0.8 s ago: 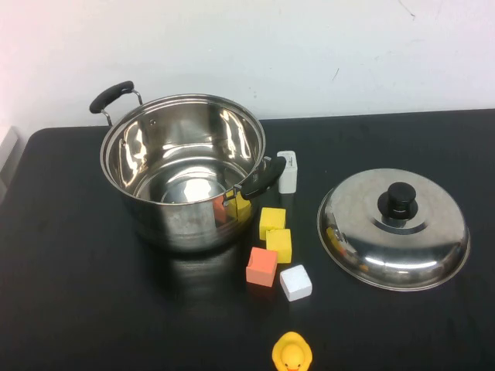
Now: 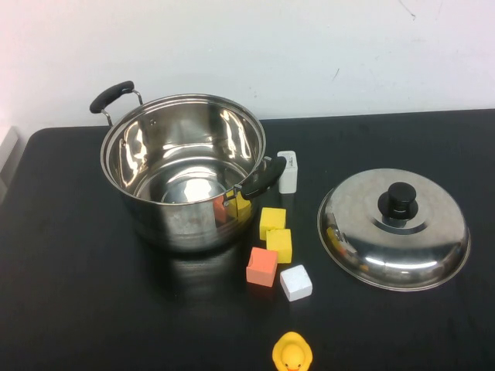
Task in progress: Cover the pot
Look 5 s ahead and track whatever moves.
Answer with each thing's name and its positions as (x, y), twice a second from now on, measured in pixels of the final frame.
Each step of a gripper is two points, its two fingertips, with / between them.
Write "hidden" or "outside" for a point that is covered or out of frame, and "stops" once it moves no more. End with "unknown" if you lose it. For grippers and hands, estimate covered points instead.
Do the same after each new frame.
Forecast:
steel lid with black knob: (394, 230) (394, 230) (394, 230) (394, 230) (394, 230) (394, 230) (394, 230) (387, 231) (410, 187) (334, 166) (258, 146)
robot's right gripper: outside outside outside outside outside (412, 158)/(460, 152) (376, 187)/(417, 181) (381, 195)/(404, 191) (403, 138)/(430, 133) (282, 59)/(308, 48) (197, 75)/(220, 66)

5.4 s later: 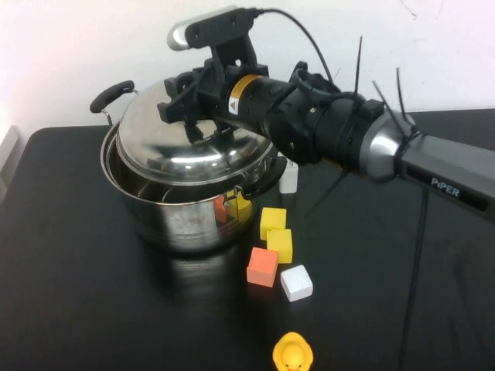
steel lid with black knob: (197, 129) (190, 135) (182, 140) (179, 143) (183, 145) (186, 147) stops
robot's right gripper: (175, 87)/(197, 79) (160, 92)/(183, 83) (153, 96)/(175, 87) (157, 107)/(179, 97) (160, 109)/(182, 99) (168, 113)/(190, 103) (184, 38)/(206, 30) (300, 30)/(300, 30) (482, 202)/(482, 202) outside outside

